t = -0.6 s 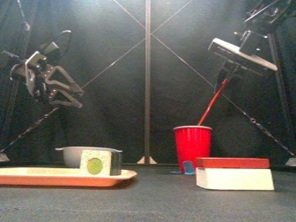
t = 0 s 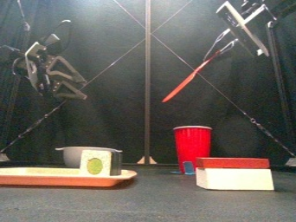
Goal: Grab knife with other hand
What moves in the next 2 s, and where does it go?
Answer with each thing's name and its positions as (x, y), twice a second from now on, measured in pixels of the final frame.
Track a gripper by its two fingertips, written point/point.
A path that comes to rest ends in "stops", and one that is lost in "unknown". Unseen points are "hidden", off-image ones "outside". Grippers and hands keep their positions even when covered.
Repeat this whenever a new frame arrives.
red plastic knife: (189, 79) (158, 62) (144, 58) (138, 57) (135, 53)
left gripper: (86, 82)/(86, 98) (87, 61)/(91, 78) (89, 47)/(96, 65) (98, 50)/(103, 65) (112, 60)/(112, 68)
right gripper: (204, 60)/(216, 54) (184, 40)/(190, 41) (173, 35)/(179, 37) (167, 32)/(173, 35) (166, 28)/(171, 32)

